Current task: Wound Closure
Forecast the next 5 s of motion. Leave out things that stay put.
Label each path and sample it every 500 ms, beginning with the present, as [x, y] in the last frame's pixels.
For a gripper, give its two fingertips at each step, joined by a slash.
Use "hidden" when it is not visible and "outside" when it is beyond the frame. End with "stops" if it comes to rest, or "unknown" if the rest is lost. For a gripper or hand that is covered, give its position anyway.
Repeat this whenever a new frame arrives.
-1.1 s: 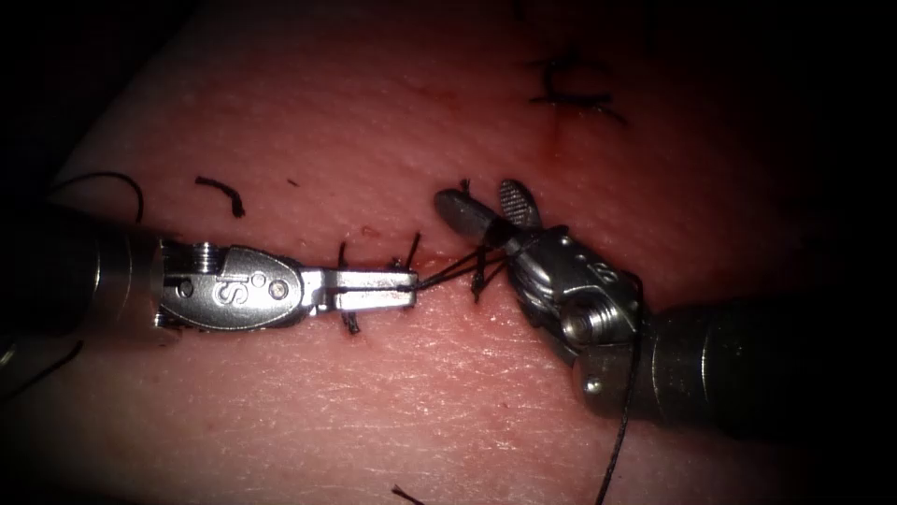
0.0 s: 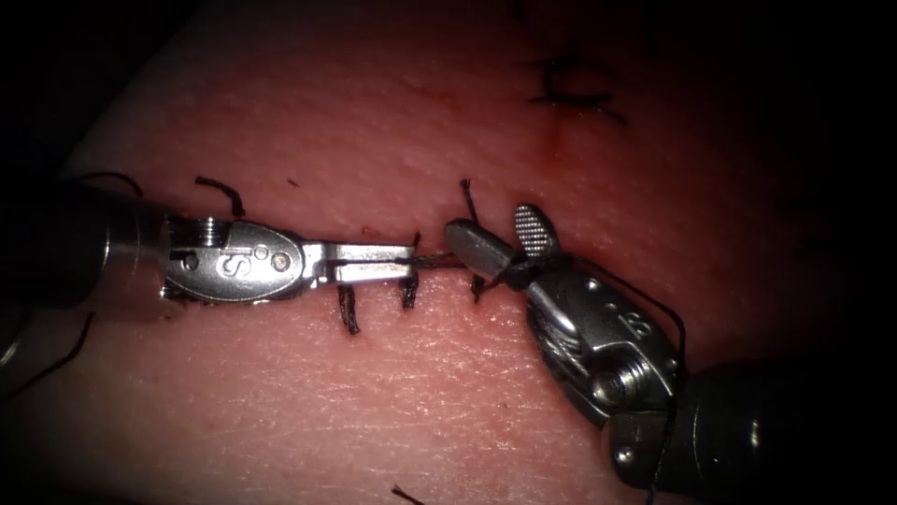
black suture thread: [572, 299] [569, 297] [571, 285] [570, 273] [572, 276] [580, 281] [587, 284] [592, 285] [593, 285] [585, 281] [582, 282]
left gripper: [412, 254]/[412, 271] [418, 229]/[418, 246] [433, 215]/[433, 231] [428, 219]/[428, 236] [419, 237]/[419, 255] [419, 261]/[419, 279] [421, 274]/[421, 292] stops
right gripper: [448, 226]/[524, 206] [442, 247]/[518, 225] [430, 260]/[505, 237] [423, 259]/[497, 238] [430, 254]/[504, 232] [441, 247]/[516, 224] [444, 230]/[515, 209] [442, 207]/[508, 190] [435, 192]/[498, 176] [423, 187]/[485, 172] [432, 185]/[451, 178]

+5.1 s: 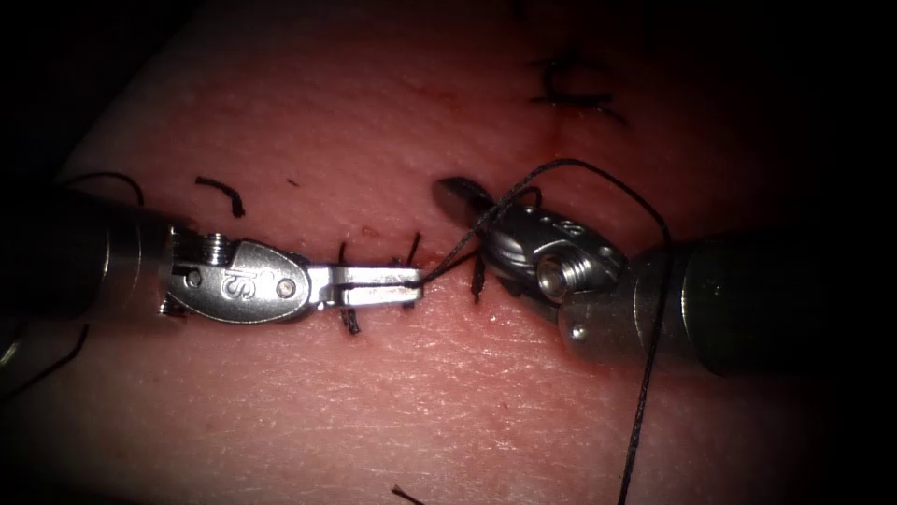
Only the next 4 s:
black suture thread: [582, 282] [587, 266] [592, 249] [596, 229] [600, 210] [591, 202] [581, 202] stops
left gripper: [422, 276]/[422, 293] [437, 202]/[437, 218] [459, 127]/[460, 143] [509, 52]/[509, 67] [533, 0]/[533, 14] [548, 0]/[548, 0] [555, 0]/[555, 0] [552, 0]/[552, 0] [545, 0]/[545, 0]
right gripper: [435, 185]/[443, 180] [441, 213]/[452, 206] [448, 243]/[460, 234] [450, 279]/[461, 271] [458, 285]/[467, 275] [453, 296]/[463, 288] [441, 300]/[449, 294] [435, 313]/[444, 306] [433, 310]/[443, 303]

